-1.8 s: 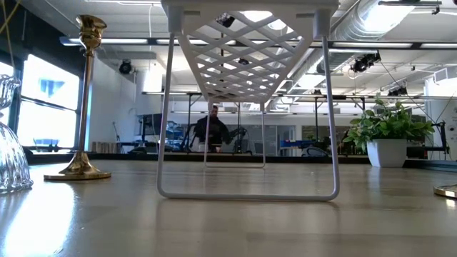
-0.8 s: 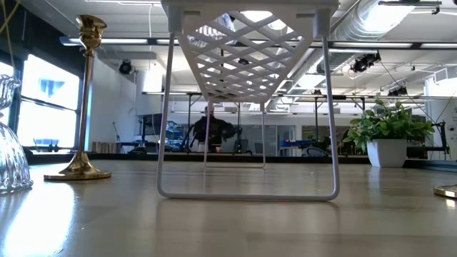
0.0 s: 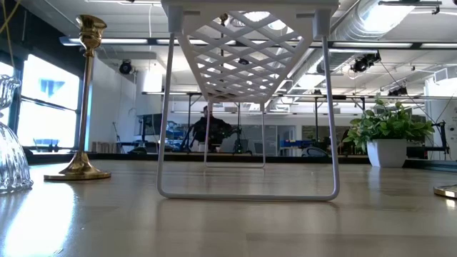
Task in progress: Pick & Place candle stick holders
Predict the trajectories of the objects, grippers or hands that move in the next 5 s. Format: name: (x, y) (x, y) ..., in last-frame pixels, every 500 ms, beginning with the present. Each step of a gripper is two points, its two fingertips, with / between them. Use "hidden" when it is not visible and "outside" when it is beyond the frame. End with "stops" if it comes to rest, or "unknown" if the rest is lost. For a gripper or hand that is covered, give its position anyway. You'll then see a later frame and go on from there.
ribbed glass candle holder: (250, 10) (248, 17) (250, 39) (253, 57) (253, 59) (253, 59) (253, 60) stops
robot's left gripper: outside outside stops
robot's right gripper: outside outside/(218, 6) (221, 17)/(220, 24) (225, 34)/(225, 40) (226, 39)/(226, 45) (229, 38)/(228, 44) (229, 31)/(228, 37) (227, 34)/(226, 40) (225, 48)/(225, 53) (226, 53)/(225, 58) (226, 56)/(226, 61)

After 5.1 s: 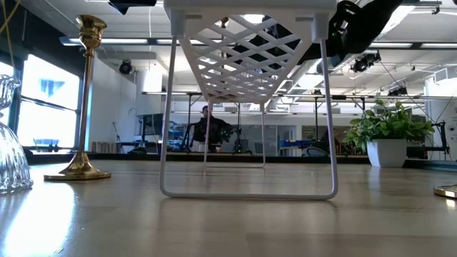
robot's left gripper: (155, 2)/outside (154, 2)/outside (154, 2)/outside (154, 3)/outside (154, 3)/outside outside (109, 6)/outside (79, 5)/outside (64, 37)/(28, 15) (79, 67)/(50, 52) (93, 66)/(70, 52)
robot's right gripper: (226, 58)/(226, 63) (226, 54)/(225, 59) (226, 45)/(224, 59) (230, 21)/(227, 37) outside/(236, 3) outside outside outside stops

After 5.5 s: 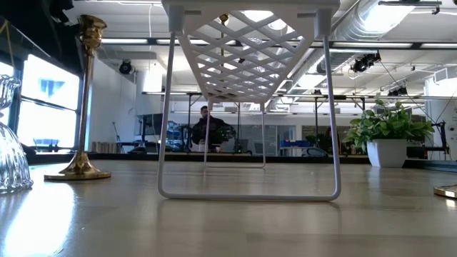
brass candlestick: (84, 101) (84, 101) (84, 101) (86, 102) (104, 96) (122, 102) stops
robot's left gripper: (79, 73)/(58, 58) (90, 75)/(75, 64) (107, 69)/(95, 61) (103, 67)/(96, 63) (111, 63)/(110, 62) (124, 32)/(124, 32) (110, 36)/(110, 36) (90, 68)/(87, 67) (105, 78)/(92, 75) (114, 98)/(95, 103) (127, 89)/(113, 90)

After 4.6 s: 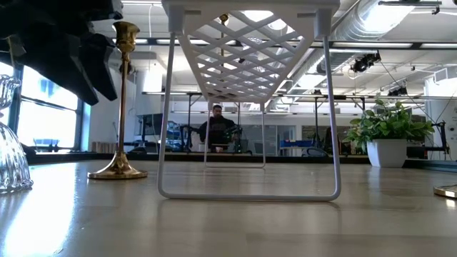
brass candlestick: (122, 104) (122, 104) (122, 104) (124, 102) (129, 97) (134, 71) (135, 39) hidden hidden (226, 4) (225, 19)
robot's left gripper: (115, 97)/(97, 102) (127, 89)/(113, 89) (141, 78)/(130, 79) (141, 76)/(136, 77) (143, 73)/(143, 73) (147, 54)/(146, 54) outside outside outside outside outside

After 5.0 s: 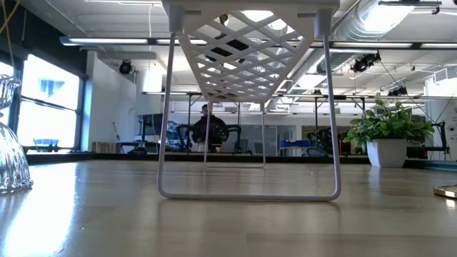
brass candlestick: (225, 19) (222, 30) (218, 41) (218, 44) (219, 47) stops
white lattice shelf: (246, 89) (246, 89) (246, 89) (241, 89) stops
robot's left gripper: outside outside (219, 4)/(219, 3) (223, 13)/(223, 13) (220, 23)/(219, 17) (218, 27)/(217, 21) (208, 27)/(207, 21) (165, 31)/(162, 24) (114, 40)/(109, 31) (102, 31)/(94, 20) (122, 44)/(106, 20)

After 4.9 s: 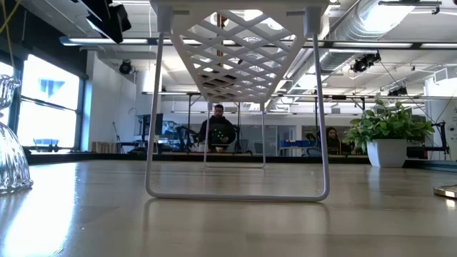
ribbed glass candle holder: (6, 139) (6, 139) (6, 139) (6, 139) (6, 139) (6, 139) (6, 139) (10, 139) (12, 138) (8, 125) (13, 93)
robot's left gripper: (120, 42)/(106, 21) (113, 55)/(100, 23) (54, 36)/outside (16, 55)/outside (9, 66)/outside outside outside (1, 97)/outside outside outside outside

